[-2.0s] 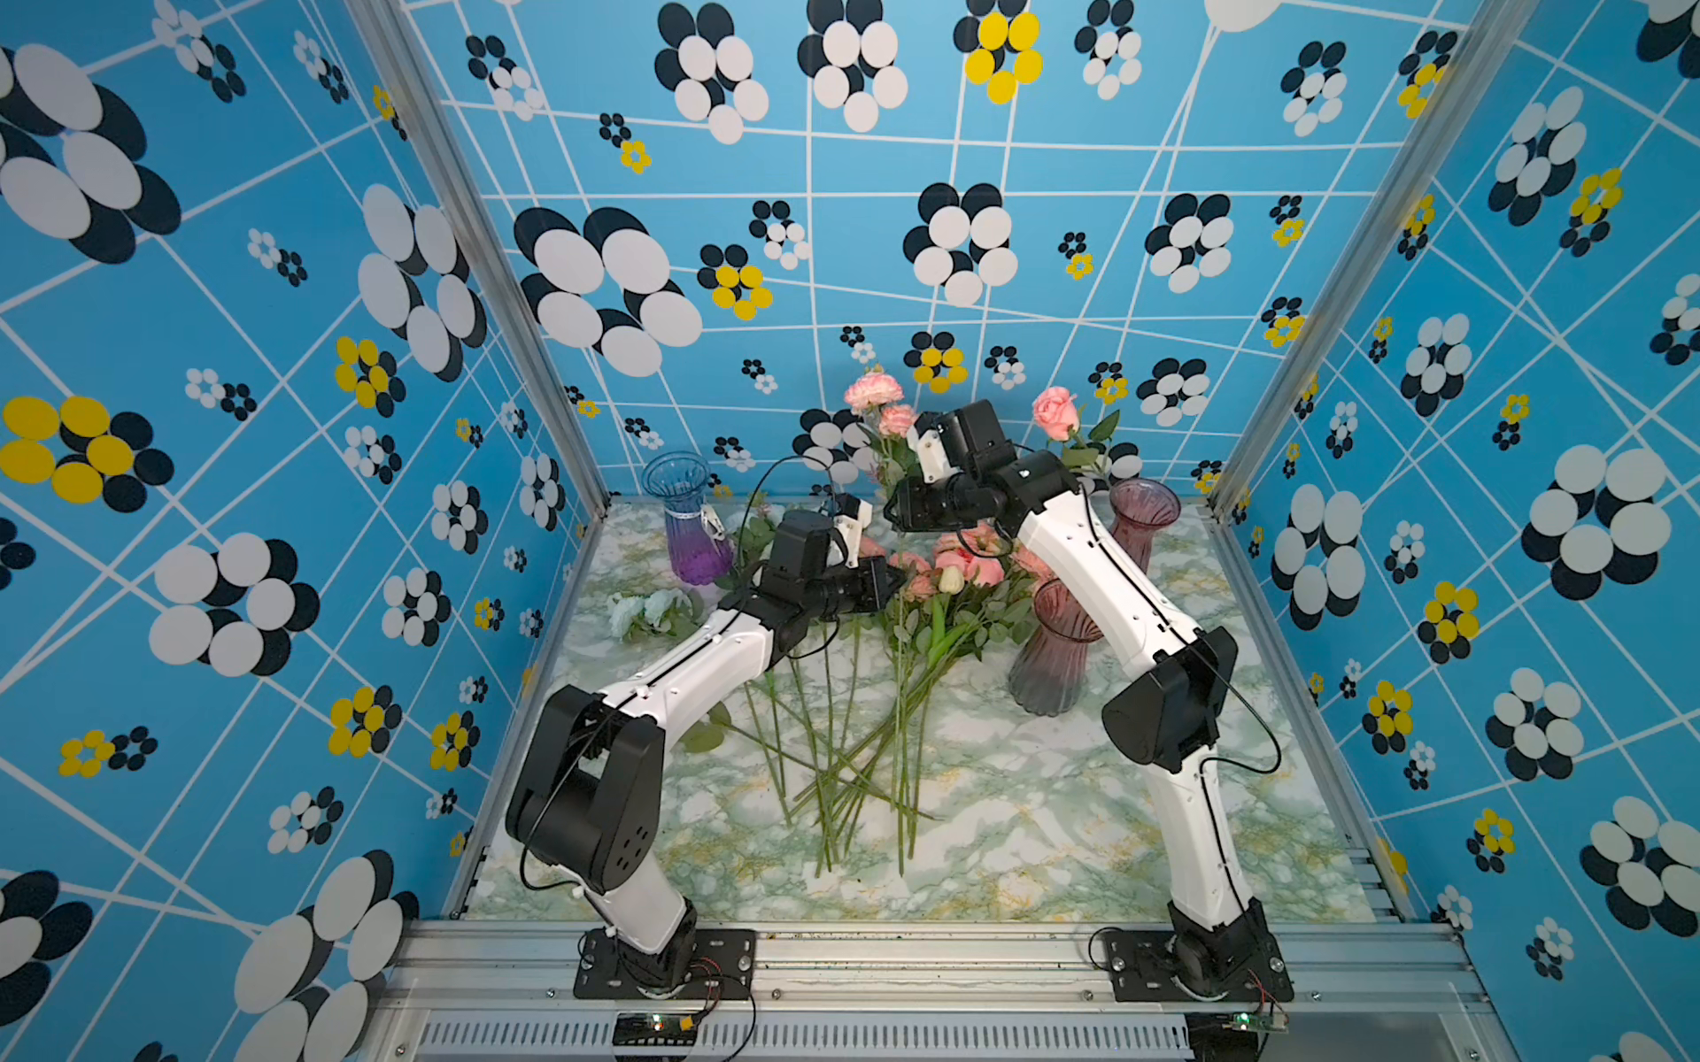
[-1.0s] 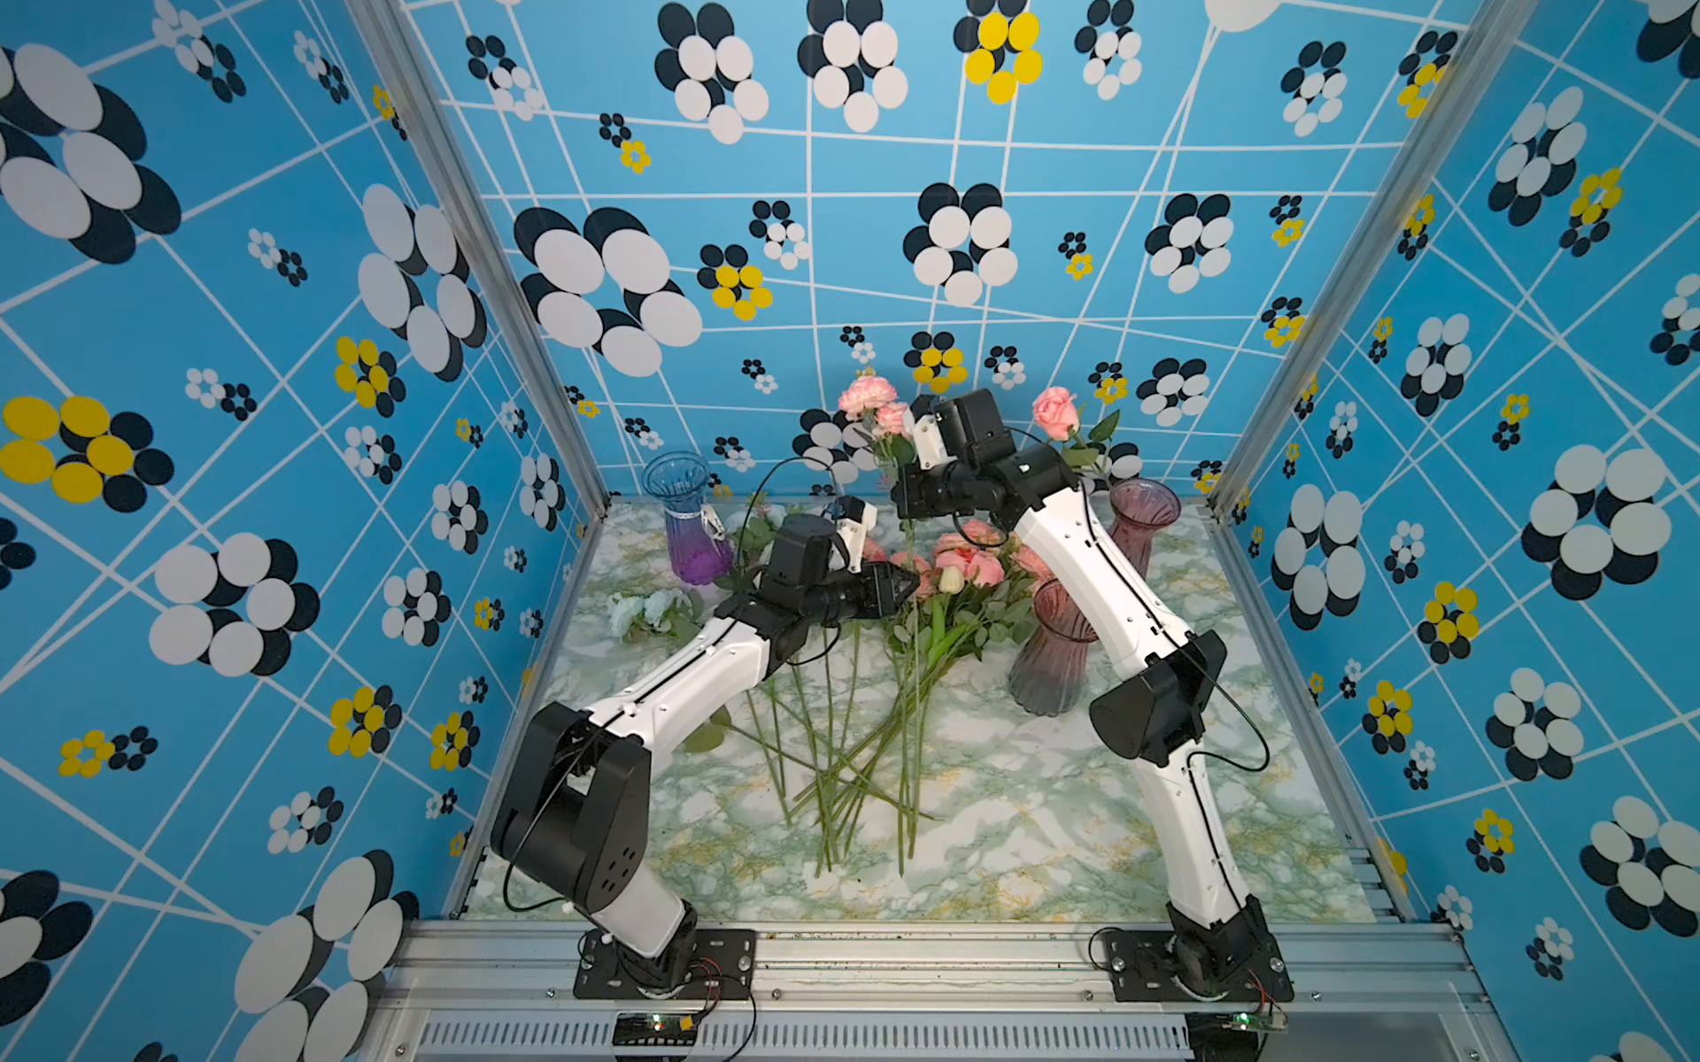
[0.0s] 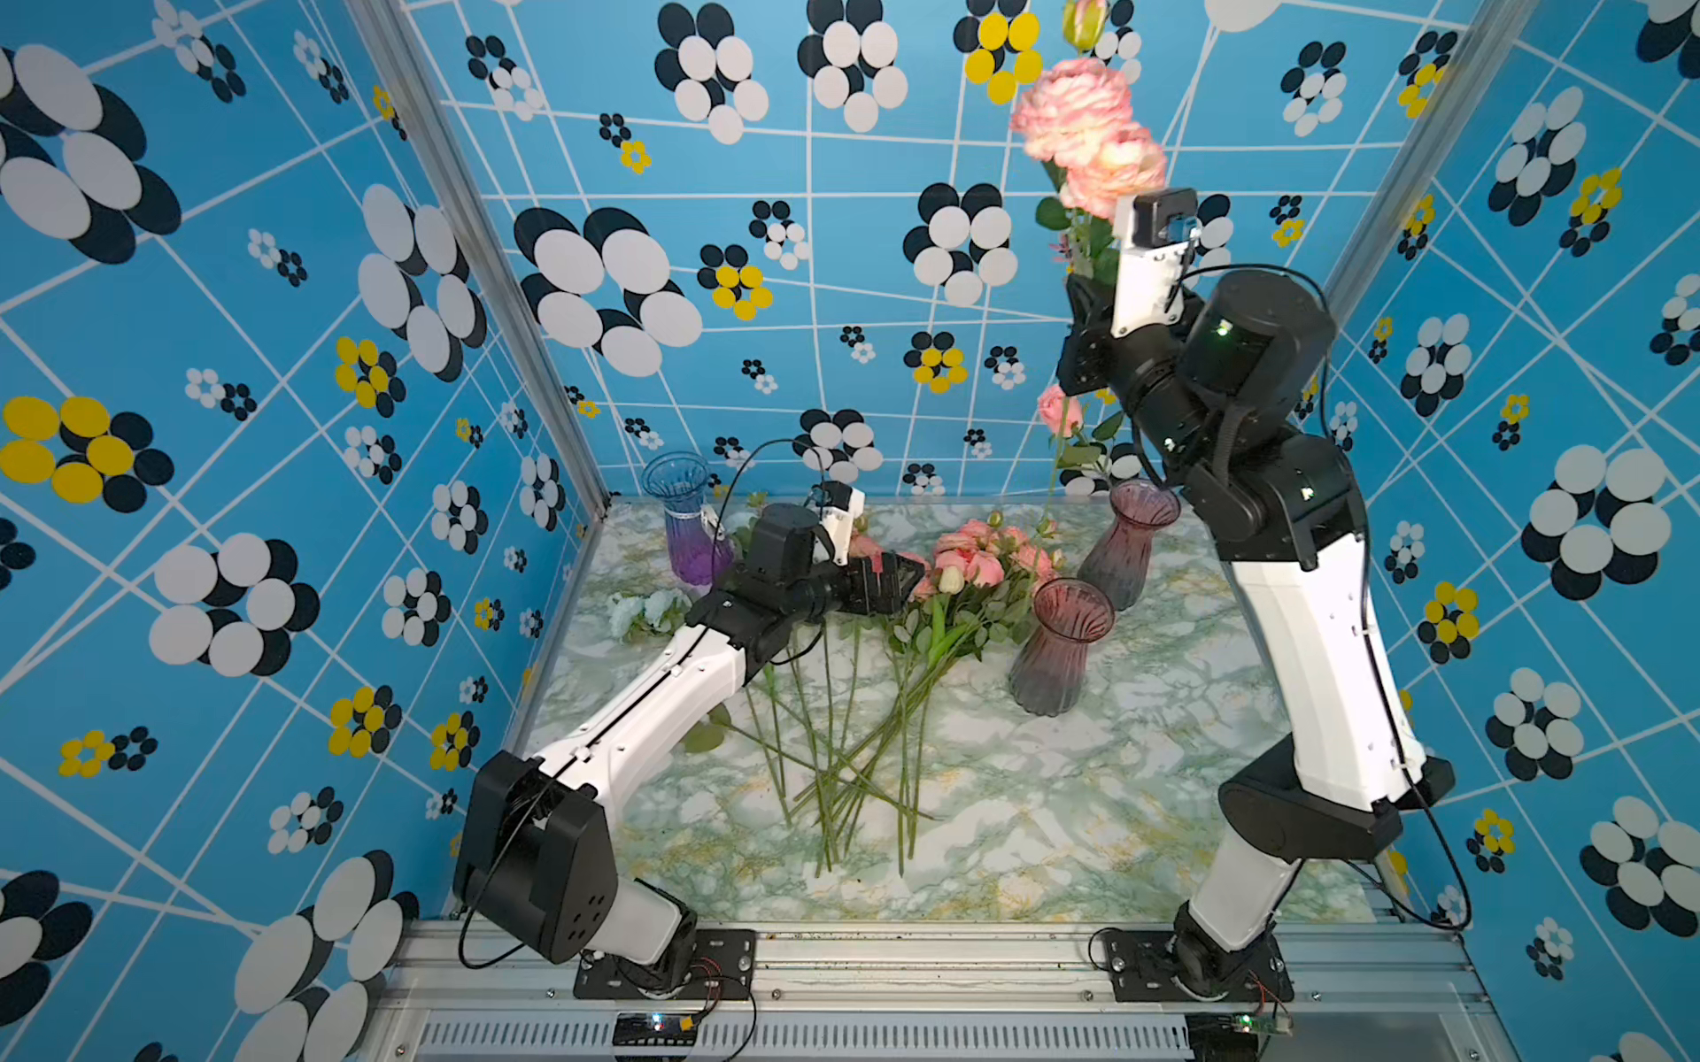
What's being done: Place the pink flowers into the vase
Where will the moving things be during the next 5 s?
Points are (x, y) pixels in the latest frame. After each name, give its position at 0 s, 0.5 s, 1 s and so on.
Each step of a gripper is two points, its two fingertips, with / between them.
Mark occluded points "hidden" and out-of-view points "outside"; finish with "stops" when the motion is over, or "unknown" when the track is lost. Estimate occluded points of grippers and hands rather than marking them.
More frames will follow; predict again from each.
pale pink rose stem with two blooms: (1094, 234) (1169, 214) (1243, 194) (1246, 194) (1247, 199) (1244, 204) (1248, 198) (1254, 187) (1250, 192) (1229, 218) (1180, 260)
robot's left gripper: (868, 566)/(923, 570) (867, 567)/(921, 572) (866, 567)/(921, 572) (868, 558)/(924, 563) (868, 559)/(923, 565) (868, 559)/(923, 564) (868, 559)/(924, 565) (867, 559)/(922, 564) (874, 552)/(927, 558) (958, 505)/(1005, 523) (1080, 438)/(1119, 464)
robot's right gripper: (1071, 281)/(1076, 280) (1216, 193)/(1222, 192) (1248, 220)/(1254, 219) (1245, 216)/(1251, 215) (1253, 216)/(1259, 216) (1241, 224)/(1246, 224) (1240, 211)/(1245, 211) (1262, 173)/(1268, 173) (1249, 189)/(1255, 188) (1242, 215)/(1248, 215) (1179, 280)/(1184, 279)

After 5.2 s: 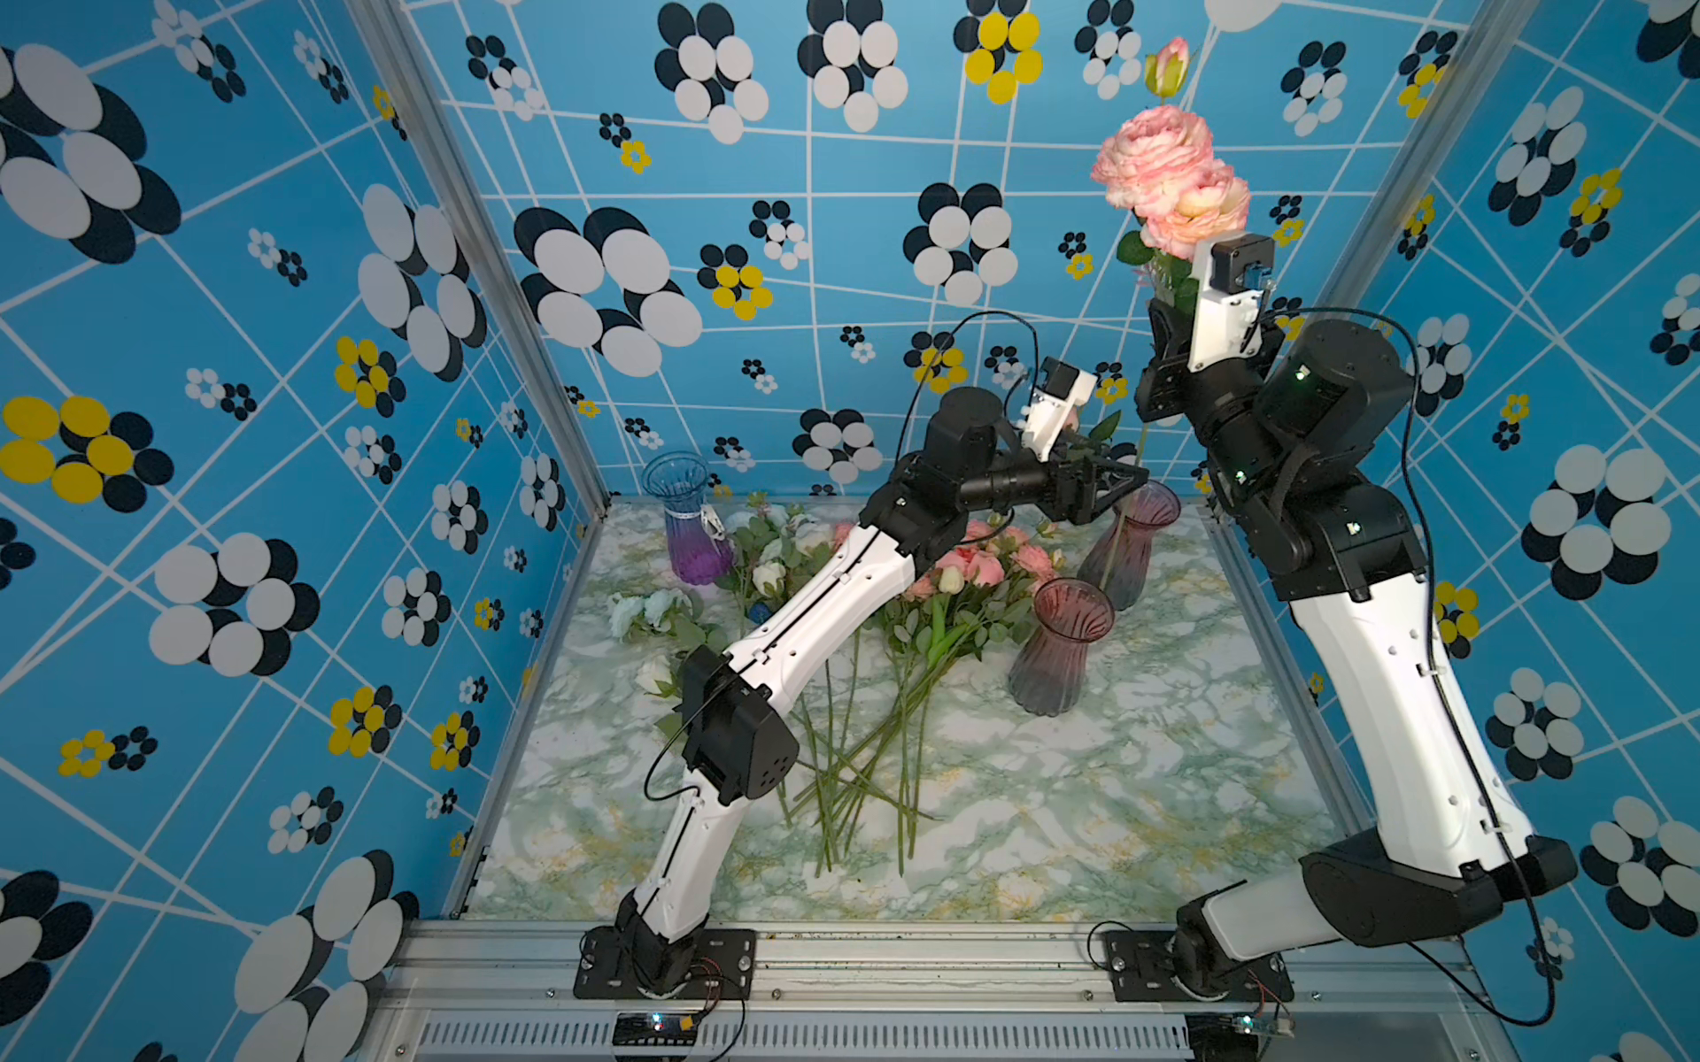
pale pink rose stem with two blooms: (1161, 276) (1155, 288) (1148, 298) (1125, 299) (1089, 304) (1070, 316) (1061, 321) (1044, 323) (1049, 346) (1061, 365) (1071, 382)
robot's left gripper: (1109, 449)/(1145, 474) (1133, 443)/(1151, 456) (1152, 459)/(1154, 460) (1146, 446)/(1148, 448) (1137, 404)/(1140, 406) (1127, 390)/(1130, 391) (1126, 385)/(1129, 387) (1121, 367)/(1124, 369) (1115, 401)/(1118, 403) (1122, 415)/(1125, 416) (1122, 443)/(1126, 445)
robot's right gripper: (1154, 304)/(1160, 302) (1144, 322)/(1148, 321) (1136, 331)/(1141, 330) (1125, 344)/(1173, 329) (1131, 387)/(1236, 358) (1105, 440)/(1198, 409) stops

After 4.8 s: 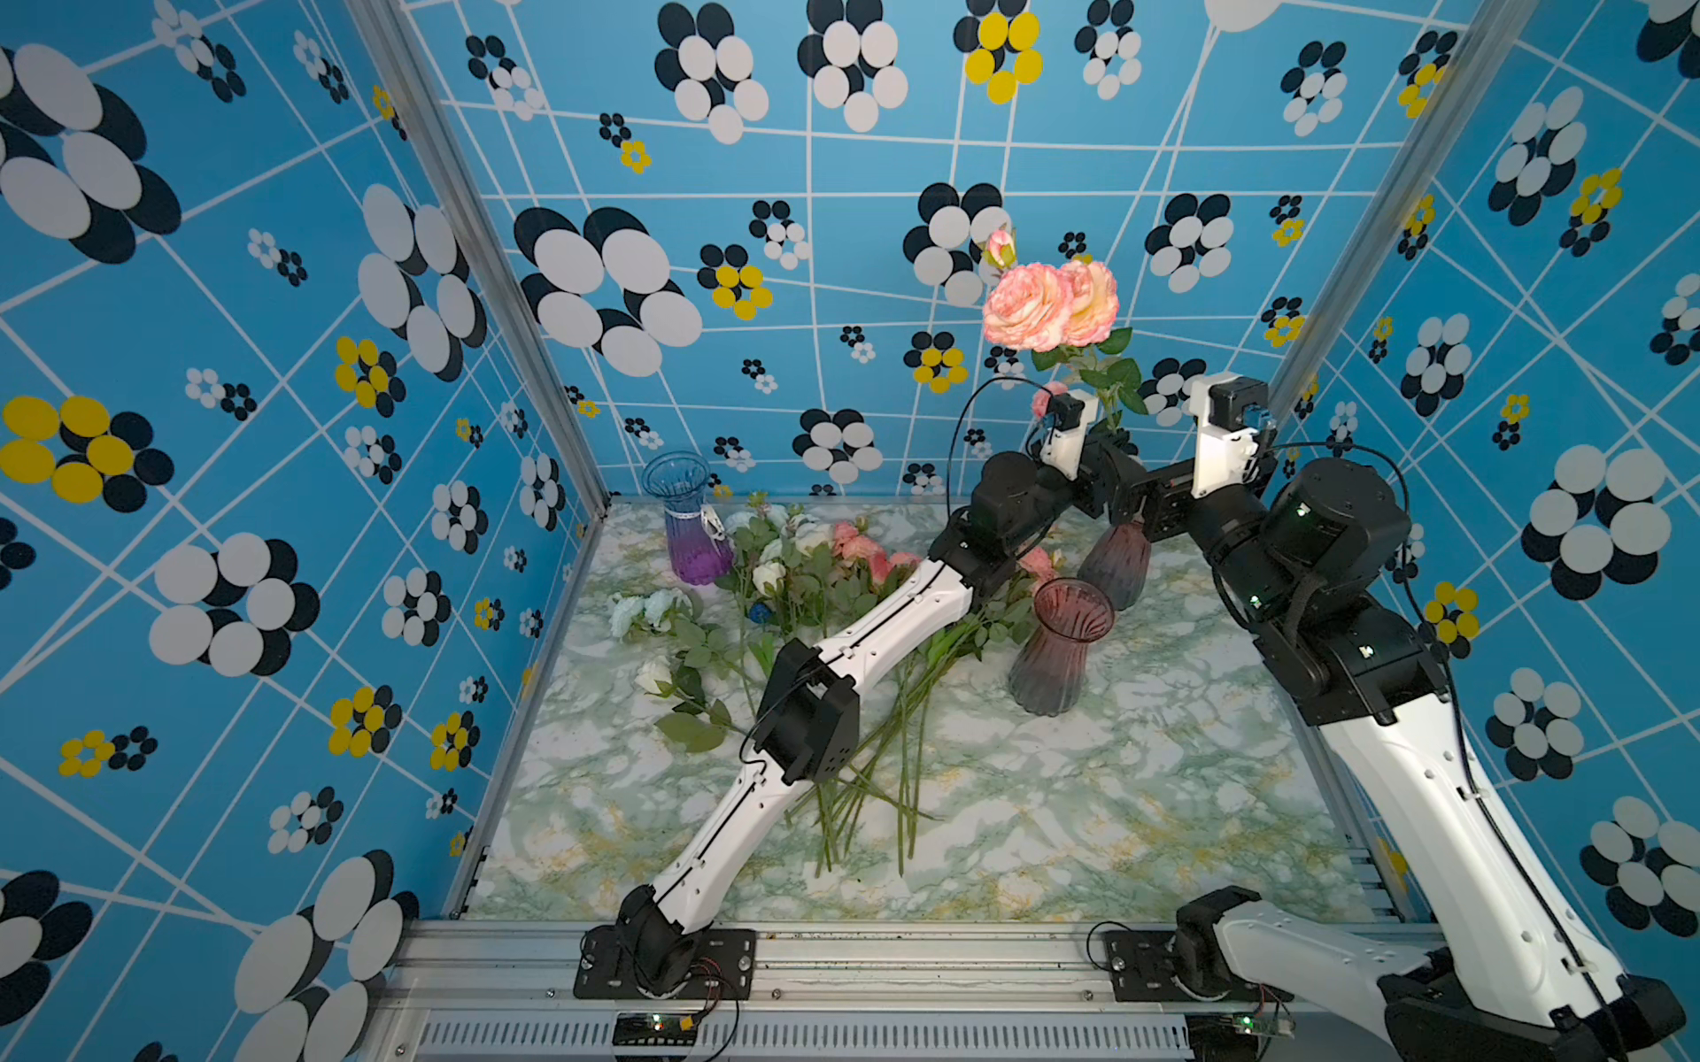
pale pink rose stem with two blooms: (1070, 374) (1072, 394) (1074, 414) (1075, 429) (1071, 422) (1067, 416) (1062, 412) (1060, 412) (1057, 410) (1048, 410) (1041, 417)
robot's left gripper: (1125, 431)/(1128, 433) (1119, 448)/(1126, 452) (1116, 471)/(1124, 475) (1097, 510)/(1119, 523) (1081, 491)/(1111, 511) (1057, 476)/(1094, 501) (1035, 469)/(1082, 502) (997, 474)/(1049, 508) (958, 483)/(1012, 516) (903, 521)/(961, 546) (853, 621)/(911, 628)
robot's right gripper: (1101, 443)/(1193, 415) (1099, 445)/(1191, 416) (1099, 447)/(1190, 418) (1090, 441)/(1178, 418) (1064, 385)/(1150, 373) (1049, 354)/(1133, 351) (1059, 332)/(1146, 333) (1076, 322)/(1168, 321) (1054, 320)/(1141, 314) (1002, 312)/(1085, 297) (972, 346)/(1048, 317)

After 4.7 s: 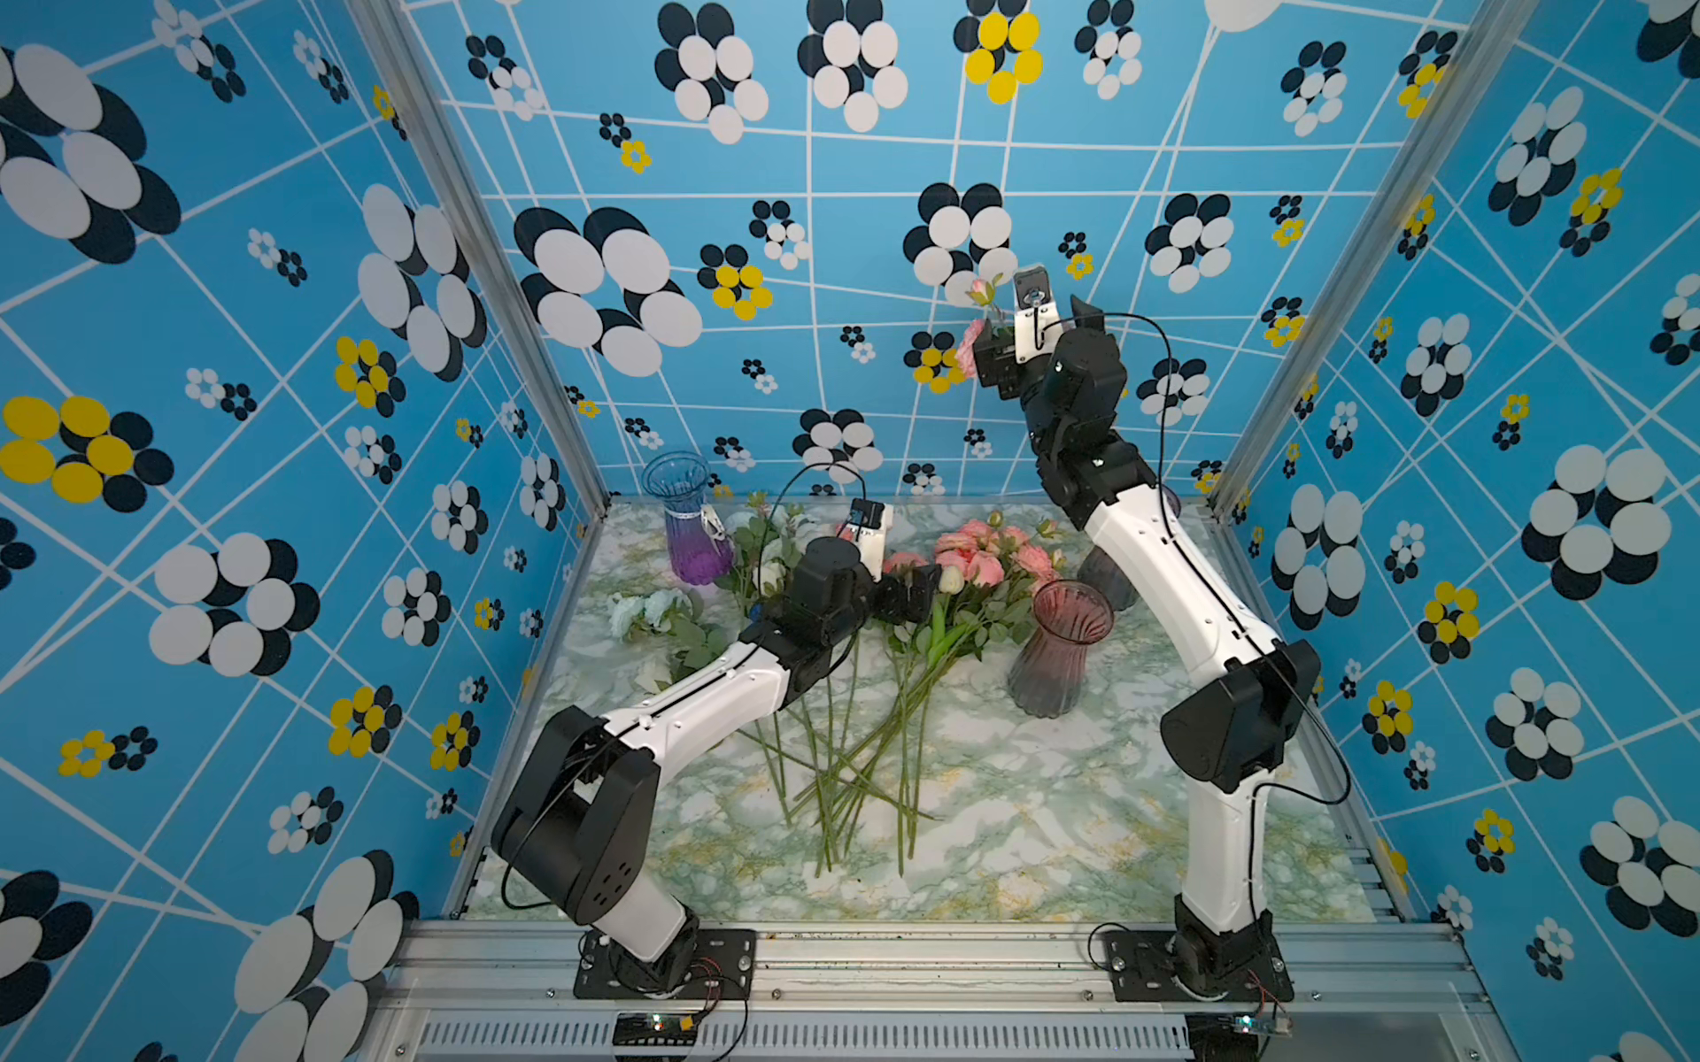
coral pink rose stem with two blooms: (932, 650) (932, 650) (932, 650) (932, 650) (932, 650) (932, 650) (932, 650) (932, 650) (931, 649) (918, 632) (888, 592)
robot's left gripper: (879, 553)/(939, 569) (850, 642)/(903, 646) (880, 681)/(910, 684) (895, 695)/(920, 698) (898, 696)/(923, 699) (903, 697)/(922, 699) (904, 673)/(922, 676) (900, 658)/(917, 660) (906, 664)/(917, 665) (904, 658)/(908, 658) (885, 587)/(888, 587)
robot's right gripper: (991, 321)/(1071, 300) (961, 356)/(1037, 326) (960, 391)/(1033, 359) (971, 406)/(1045, 373) (1002, 385)/(1084, 352) (1031, 367)/(1121, 336) (1053, 372)/(1148, 341) (1051, 406)/(1143, 377) (1056, 422)/(1146, 394) (1055, 427)/(1145, 399) (1018, 456)/(1101, 423)

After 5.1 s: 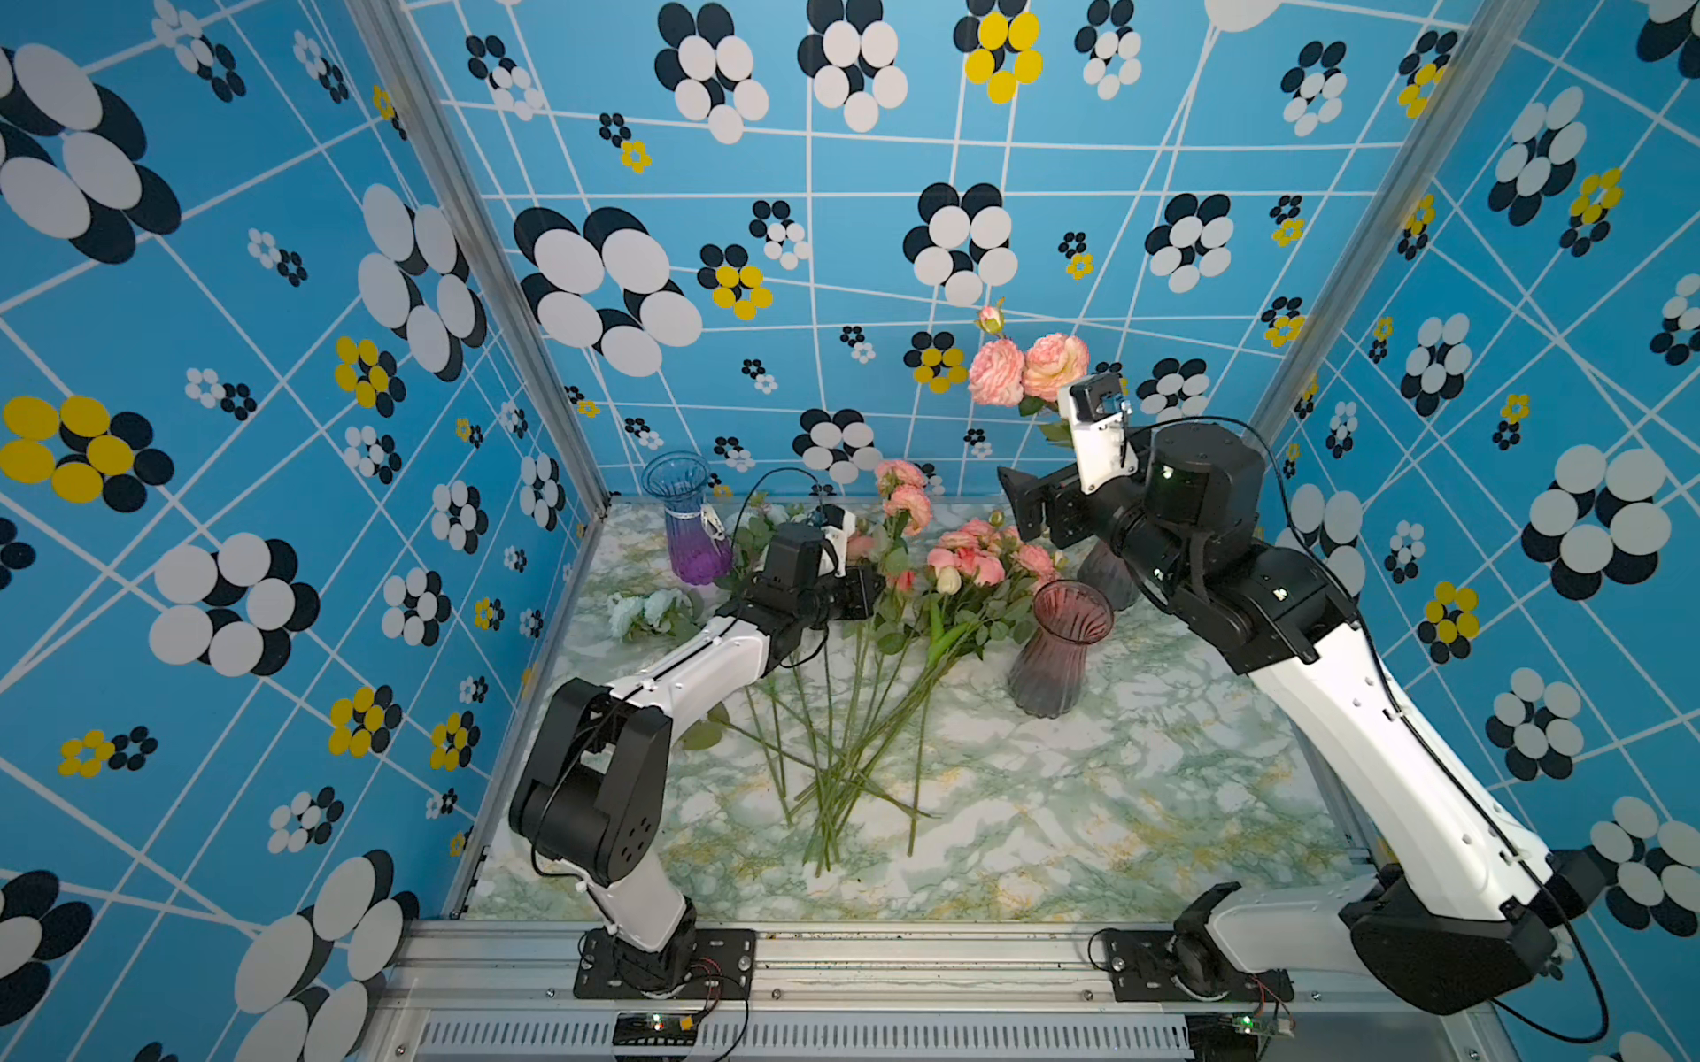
coral pink rose stem with two blooms: (882, 584) (874, 520) (900, 518) (897, 508) (893, 498) (924, 456) (1031, 361) (1124, 284) (1166, 250) (1190, 252) (1198, 289)
robot's left gripper: (882, 582)/(885, 582) (870, 548)/(873, 548) (891, 560)/(894, 560) (898, 557)/(901, 558) (887, 563)/(907, 566) (859, 560)/(909, 569) (856, 563)/(907, 571) (857, 559)/(908, 566) (850, 557)/(901, 562) (854, 554)/(902, 558) (1019, 527)/(1059, 557)
robot's right gripper: (1001, 471)/(1081, 435) (947, 502)/(1014, 479) (891, 504)/(936, 496) (884, 510)/(918, 505) (887, 496)/(891, 495) (909, 455)/(914, 452) (1039, 358)/(1046, 354) (1142, 299)/(1150, 297) (1171, 259)/(1181, 258) (1194, 275)/(1203, 275) (1195, 317)/(1204, 316)

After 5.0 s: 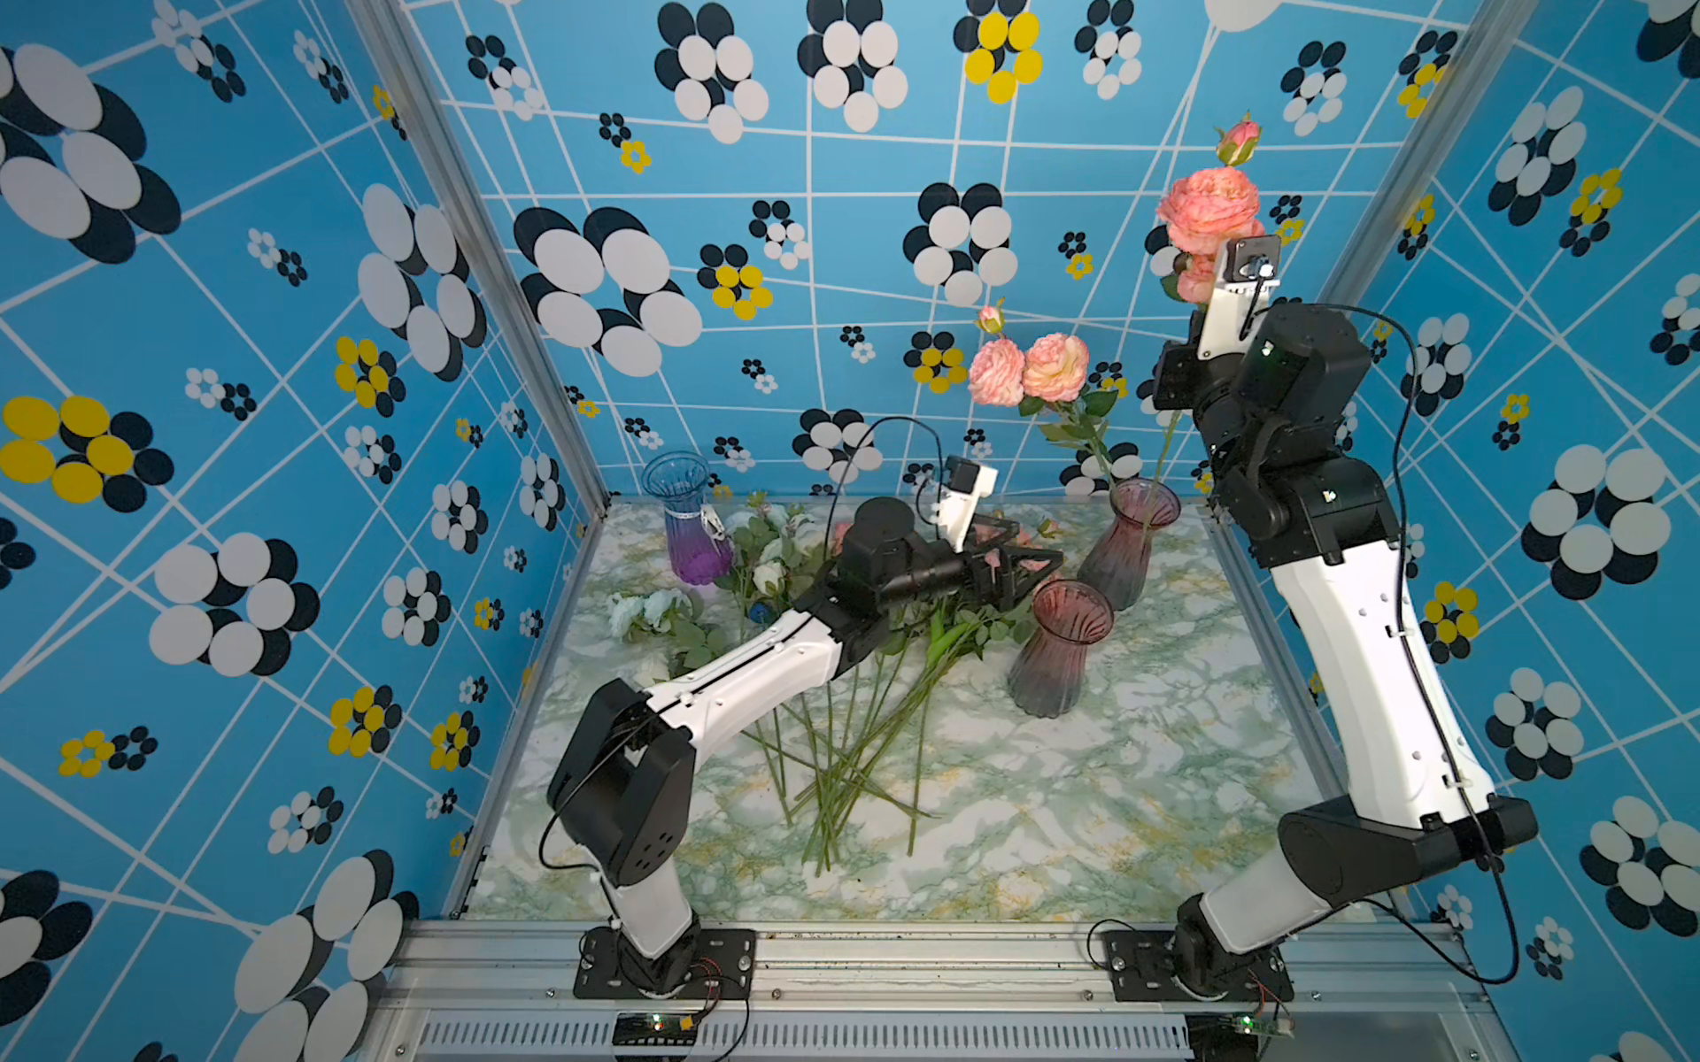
coral pink rose stem with two blooms: (1198, 289) (1198, 309) (1198, 328) (1190, 350) (1177, 381) (1168, 396) (1163, 405) (1160, 410) (1149, 409) (1112, 386) (1108, 380)
robot's left gripper: (1019, 527)/(1059, 557) (1098, 493)/(1135, 523) (1129, 481)/(1166, 512) (1131, 477)/(1166, 502) (1140, 468)/(1157, 479) (1142, 474)/(1162, 487) (1138, 468)/(1165, 487) (1154, 462)/(1162, 468) (1165, 469)/(1168, 472) (1150, 449)/(1153, 451) (1146, 429)/(1150, 432)
robot's right gripper: (1195, 317)/(1204, 316) (1175, 353)/(1183, 352) (1190, 339)/(1199, 338) (1175, 363)/(1183, 361) (1169, 382)/(1177, 380) (1158, 396)/(1166, 394) (1156, 399)/(1164, 397) (1152, 404)/(1160, 401) (1143, 409)/(1162, 404) (1149, 427)/(1222, 414) (1143, 524)/(1231, 529)

